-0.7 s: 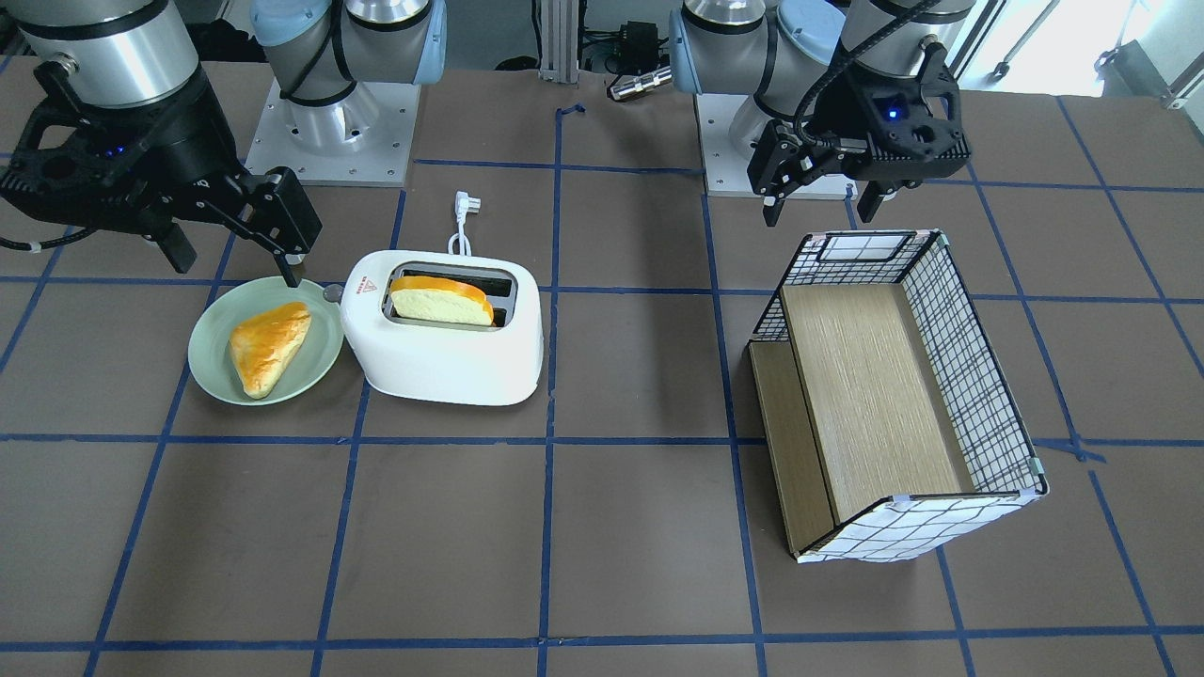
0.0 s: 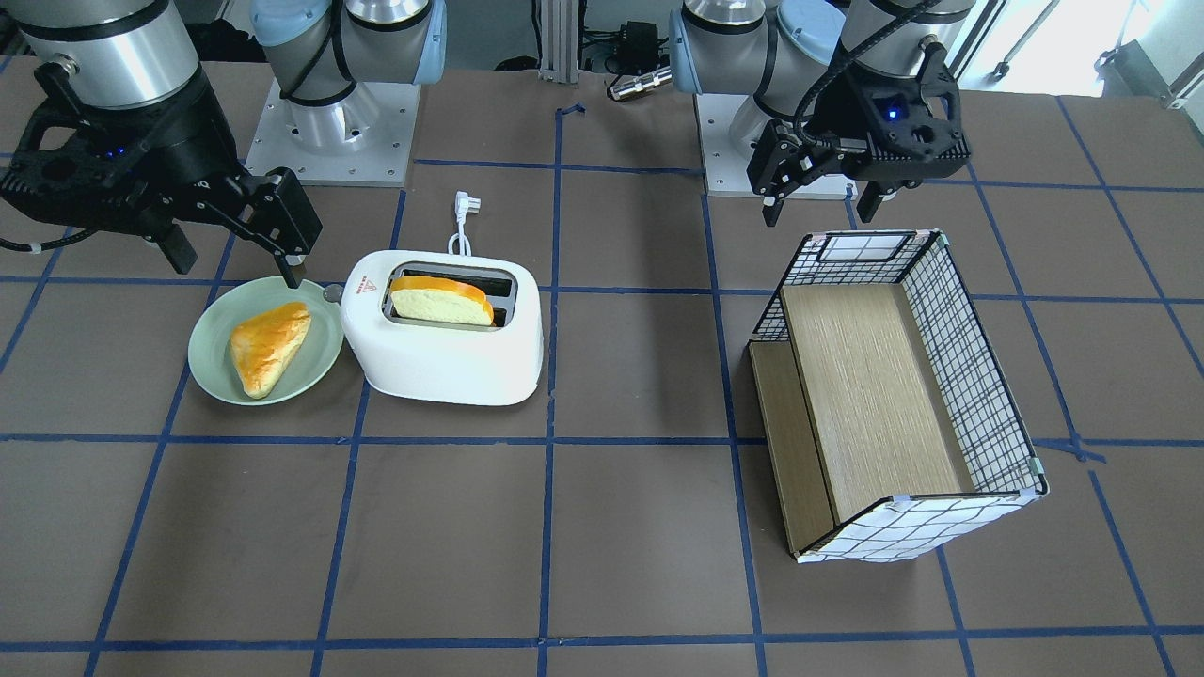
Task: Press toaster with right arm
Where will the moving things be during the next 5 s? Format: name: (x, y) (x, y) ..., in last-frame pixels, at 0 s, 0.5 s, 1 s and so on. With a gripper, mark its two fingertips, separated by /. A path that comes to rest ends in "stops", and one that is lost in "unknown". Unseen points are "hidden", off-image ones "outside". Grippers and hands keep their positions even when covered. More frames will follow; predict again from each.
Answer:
robot's right gripper: (293, 281)/(192, 267) (294, 281)/(192, 267) (289, 283)/(189, 268) (276, 248)/(223, 240) (257, 238)/(257, 238) (291, 262)/(291, 262) (306, 276)/(306, 277) (306, 286)/(306, 287) (319, 290)/(319, 291) stops

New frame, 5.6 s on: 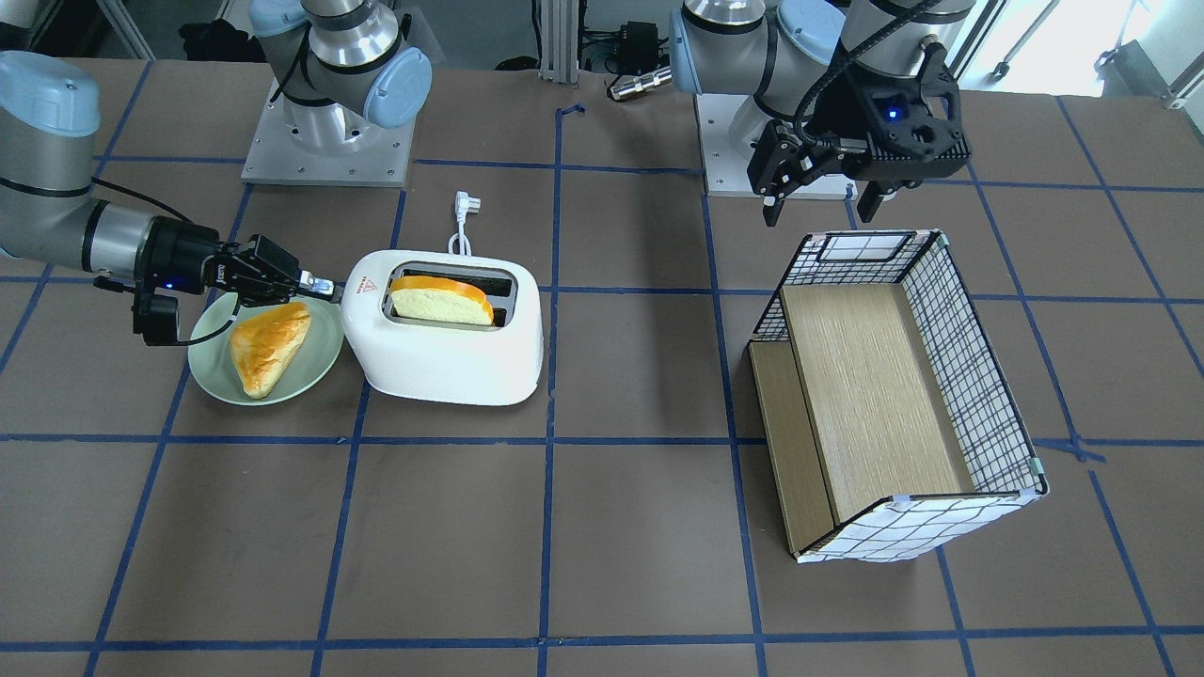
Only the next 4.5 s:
robot's right gripper: (333, 292)/(332, 292) (332, 295)/(332, 295) (335, 300)/(335, 300) (336, 303)/(336, 303) (343, 305)/(342, 305) (316, 310)/(316, 310) (259, 304)/(259, 304) (271, 286)/(266, 284) (289, 292)/(249, 280) (299, 293)/(200, 271)

